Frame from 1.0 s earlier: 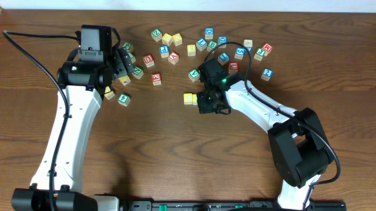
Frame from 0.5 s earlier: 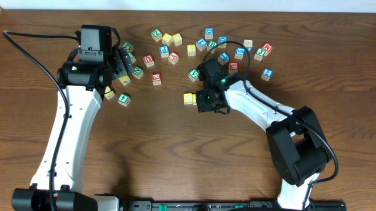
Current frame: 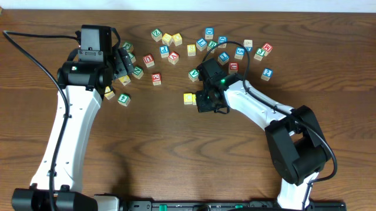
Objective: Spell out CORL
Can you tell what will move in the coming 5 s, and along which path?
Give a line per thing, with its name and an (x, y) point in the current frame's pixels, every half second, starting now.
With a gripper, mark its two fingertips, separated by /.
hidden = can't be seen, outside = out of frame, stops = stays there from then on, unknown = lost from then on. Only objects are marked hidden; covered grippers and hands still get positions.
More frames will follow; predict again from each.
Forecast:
robot's right gripper: (204, 105)/(204, 105) (206, 99)/(206, 99) (241, 88)/(254, 88) (253, 97)/(287, 99) (260, 101)/(295, 104) (265, 84)/(302, 86) (289, 78)/(326, 81) (281, 106)/(314, 108) (277, 115)/(309, 117) (275, 118)/(306, 120) (275, 118)/(306, 120)

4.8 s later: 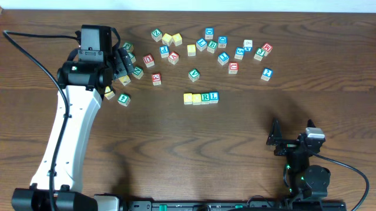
robot's left gripper: (92, 72)/(122, 61) (92, 72)/(122, 61) (90, 69)/(120, 58) (81, 77)/(114, 67) (86, 111)/(119, 106) (88, 122)/(121, 119) stops

